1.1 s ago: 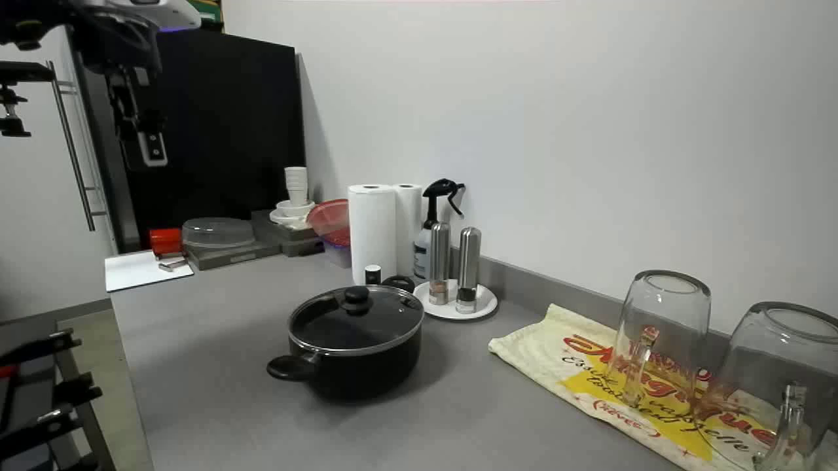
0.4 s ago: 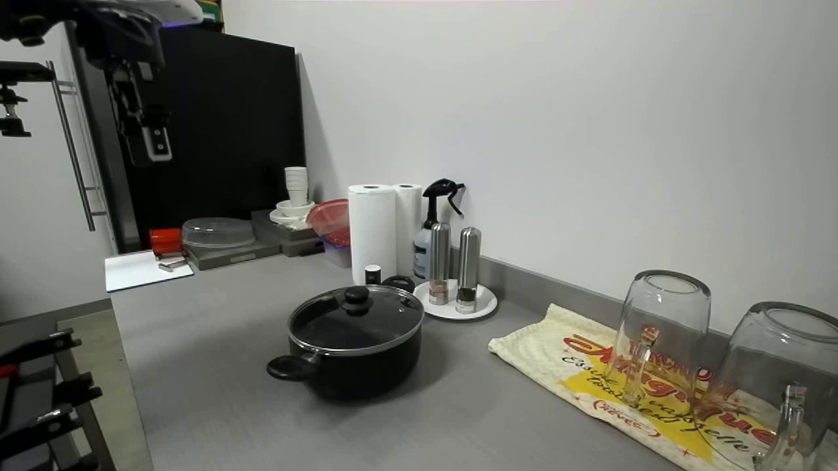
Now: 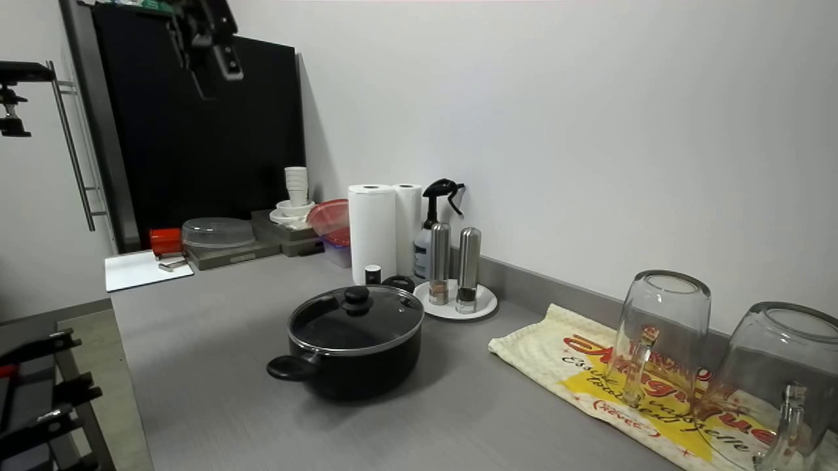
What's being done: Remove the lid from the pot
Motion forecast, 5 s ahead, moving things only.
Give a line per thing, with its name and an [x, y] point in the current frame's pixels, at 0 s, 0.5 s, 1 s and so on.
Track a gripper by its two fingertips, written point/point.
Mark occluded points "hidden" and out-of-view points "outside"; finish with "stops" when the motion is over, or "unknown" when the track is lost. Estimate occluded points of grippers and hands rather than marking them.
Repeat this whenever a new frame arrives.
gripper: [238, 77]/[217, 97] [329, 68]/[300, 89] [353, 169]/[324, 174] [340, 246]/[315, 238] [360, 256]/[336, 248] [365, 277]/[343, 270] [361, 288]/[343, 281] [376, 284]/[358, 278] [387, 282]/[369, 276] [380, 296]/[362, 288] [371, 301]/[352, 293]

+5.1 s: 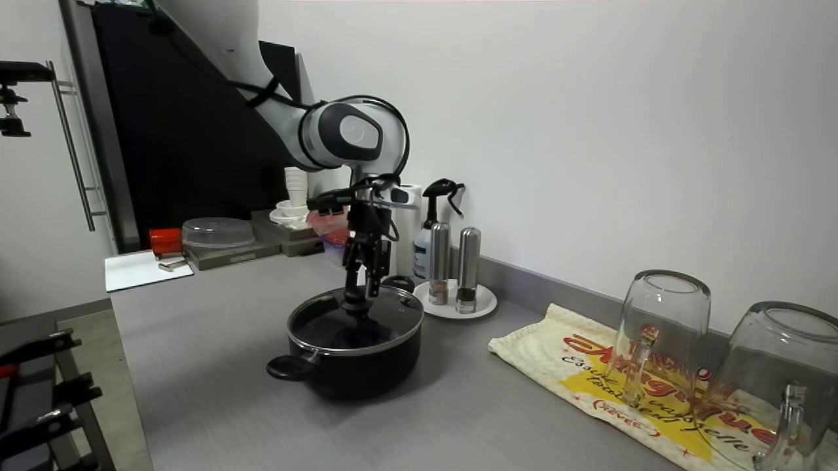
glass lid with black knob: [356, 318] [358, 321] [359, 321] [358, 295] [339, 230] [290, 203] [266, 236] [242, 280] [229, 292] [236, 291] [242, 291]
gripper: [371, 301]/[351, 294] [367, 305]/[354, 300] [367, 307]/[356, 301] [370, 280]/[359, 276] [350, 210]/[336, 212] [299, 186]/[284, 189] [279, 220]/[263, 222] [251, 270]/[233, 272] [242, 276]/[223, 278] [252, 271]/[233, 273] [254, 277]/[236, 279]

